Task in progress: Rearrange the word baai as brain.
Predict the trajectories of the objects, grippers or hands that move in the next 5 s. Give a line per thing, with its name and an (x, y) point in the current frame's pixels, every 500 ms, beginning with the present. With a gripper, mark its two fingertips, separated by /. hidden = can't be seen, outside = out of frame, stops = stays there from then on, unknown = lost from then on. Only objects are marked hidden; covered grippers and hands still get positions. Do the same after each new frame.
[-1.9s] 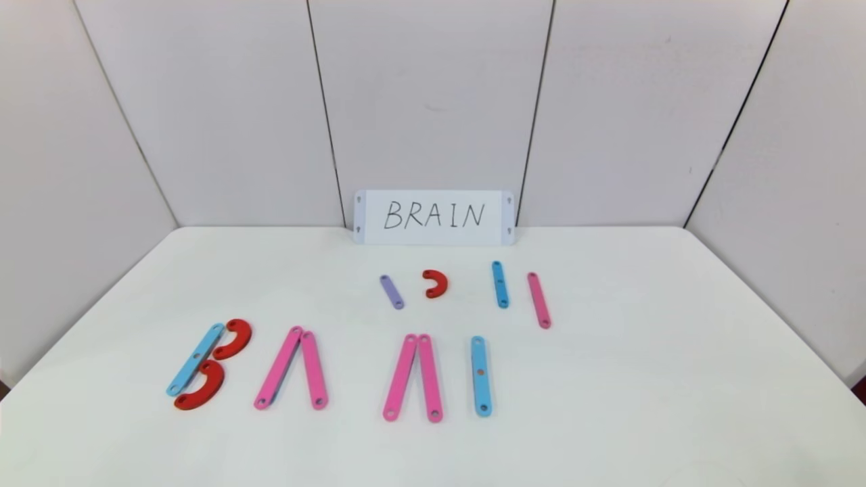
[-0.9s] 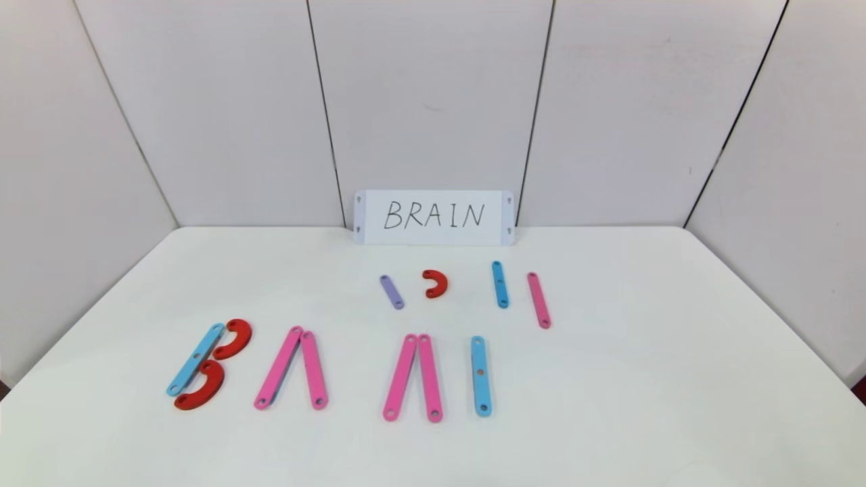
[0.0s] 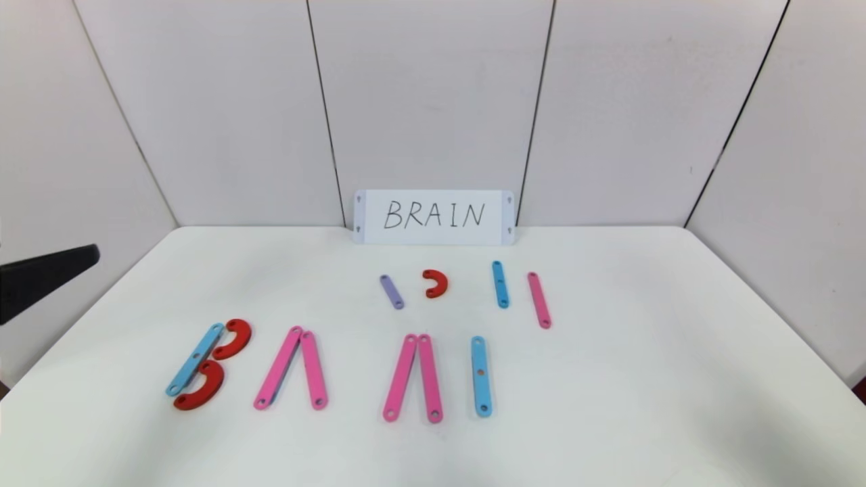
pink strip with blue underside: (277, 368) (277, 368) (277, 368) (277, 368) (277, 368) (277, 368) (277, 368) (269, 367) (273, 349) (280, 298) (280, 276)
robot's left gripper: (7, 249)/(99, 254) (133, 255)/(202, 269) (194, 297)/(251, 315) (224, 319)/(278, 342) (232, 348)/(284, 372) (237, 352)/(290, 373) (245, 356)/(288, 374) (265, 364)/(273, 367) (270, 351)/(278, 353) (276, 297)/(284, 299) (277, 269)/(284, 270)
robot's right gripper: outside (725, 197)/(783, 196) (642, 191)/(693, 189) (609, 194)/(658, 191) (601, 201)/(649, 198) (600, 203)/(648, 200) (599, 204)/(647, 200) (599, 204)/(646, 200) (599, 203)/(647, 199) stops

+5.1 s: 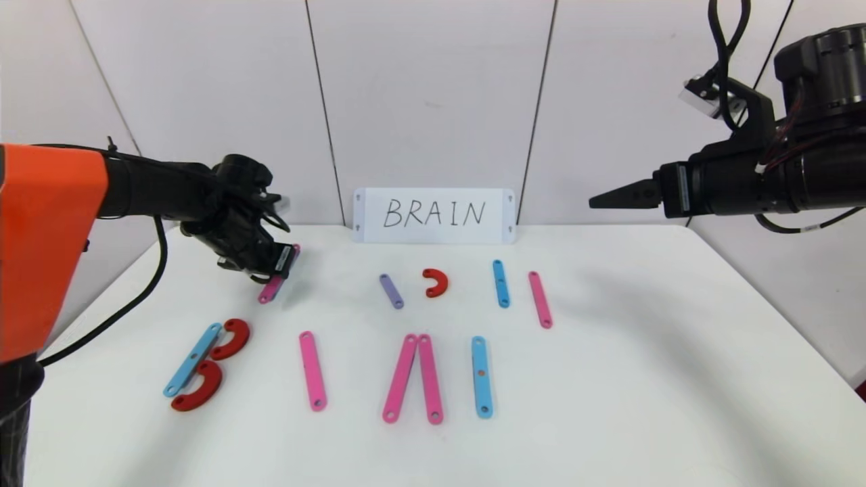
robot's left gripper: (276, 274)/(283, 275) (278, 280)/(284, 281) (278, 277)/(284, 279) (278, 277)/(284, 279) (272, 276)/(290, 282) (257, 268)/(301, 280) (238, 274)/(293, 276) (254, 310)/(322, 307) (278, 355)/(352, 343) (274, 369)/(345, 354) (269, 372)/(338, 356)

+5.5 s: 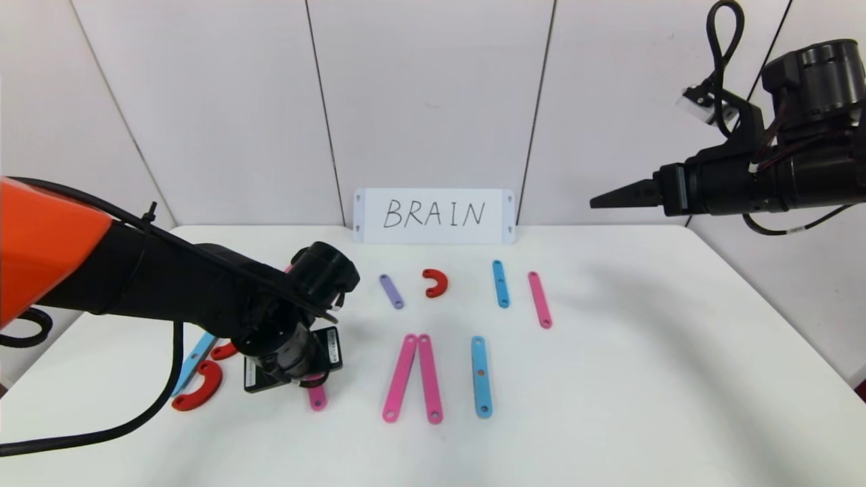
pink strip: (314, 371) (310, 372) (313, 350) (335, 296) (374, 265) (421, 260) (448, 267) (462, 280) (470, 290) stops
robot's left gripper: (285, 374)/(325, 364) (301, 370)/(311, 368) (304, 348)/(314, 346) (318, 291)/(327, 290) (367, 263)/(375, 263) (416, 258)/(424, 259) (446, 265)/(454, 266) (459, 281)/(466, 282) (466, 288)/(473, 290) (464, 289)/(472, 290) (451, 288)/(489, 294)
robot's right gripper: (602, 200)/(645, 201) (601, 201)/(644, 201) (605, 199)/(647, 200) (638, 180)/(675, 189) (649, 178)/(686, 189) stops

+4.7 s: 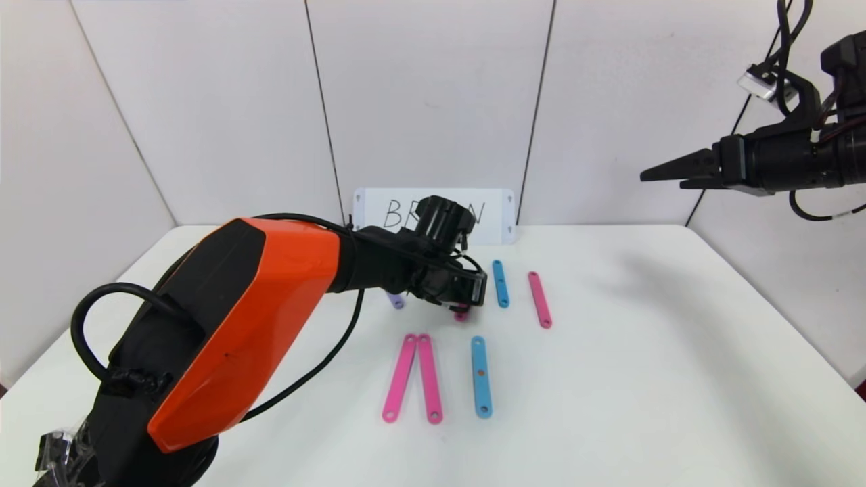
pink strip with blue underside: hidden hidden (280, 281) (280, 281) (280, 281) (280, 281) (280, 281) (280, 281) (280, 281) (278, 282) (273, 302)
robot's left gripper: (460, 289)/(479, 292) (447, 285)/(495, 293) (437, 263)/(488, 268) (379, 253)/(431, 256) (332, 253)/(387, 257) (285, 251)/(340, 256) (257, 258)/(309, 260) (255, 270)/(304, 271) (273, 277)/(291, 278) (277, 278)/(284, 279) (273, 276)/(281, 276)

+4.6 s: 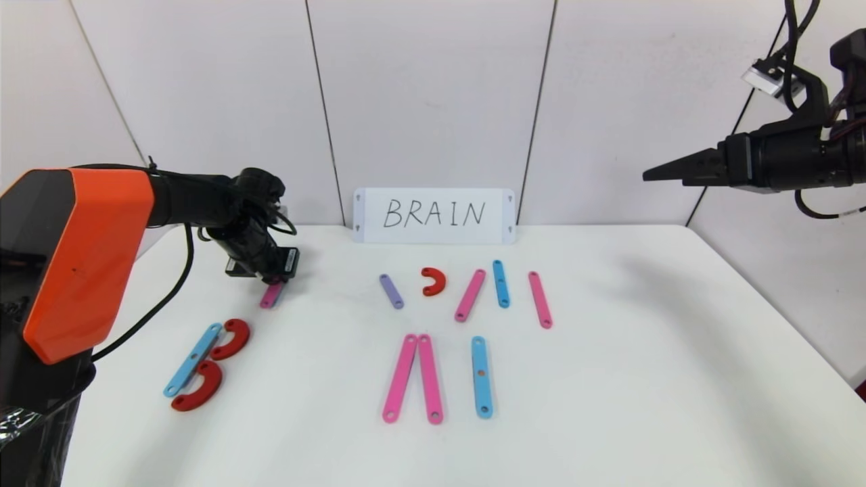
pink strip with blue underside: (277, 283) (272, 306) (266, 330) (267, 344) (269, 357) (270, 363) (270, 368) stops
robot's left gripper: (276, 278)/(284, 278) (274, 282)/(283, 283) (268, 322)/(277, 322) (266, 345)/(276, 345) (270, 352)/(280, 353) (270, 360)/(279, 360) (270, 362)/(280, 363) (270, 362)/(280, 363) (255, 359)/(298, 361) (254, 344)/(317, 344) (295, 297)/(356, 298)

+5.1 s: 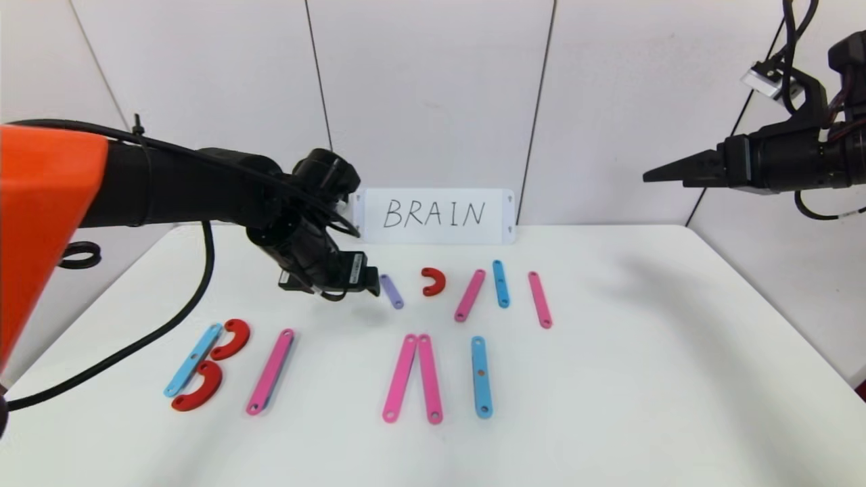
red curved piece: (434, 281) (434, 281) (434, 281) hidden hidden hidden hidden hidden hidden hidden (395, 279)
robot's left gripper: (311, 289)/(371, 291) (360, 267)/(416, 274) (394, 263)/(445, 269) (406, 270)/(456, 274) (413, 276)/(452, 280) (429, 280)/(436, 281) (428, 280)/(435, 281) (427, 273)/(434, 273) (426, 267)/(433, 268) (419, 261)/(426, 262) (390, 283)/(398, 284)

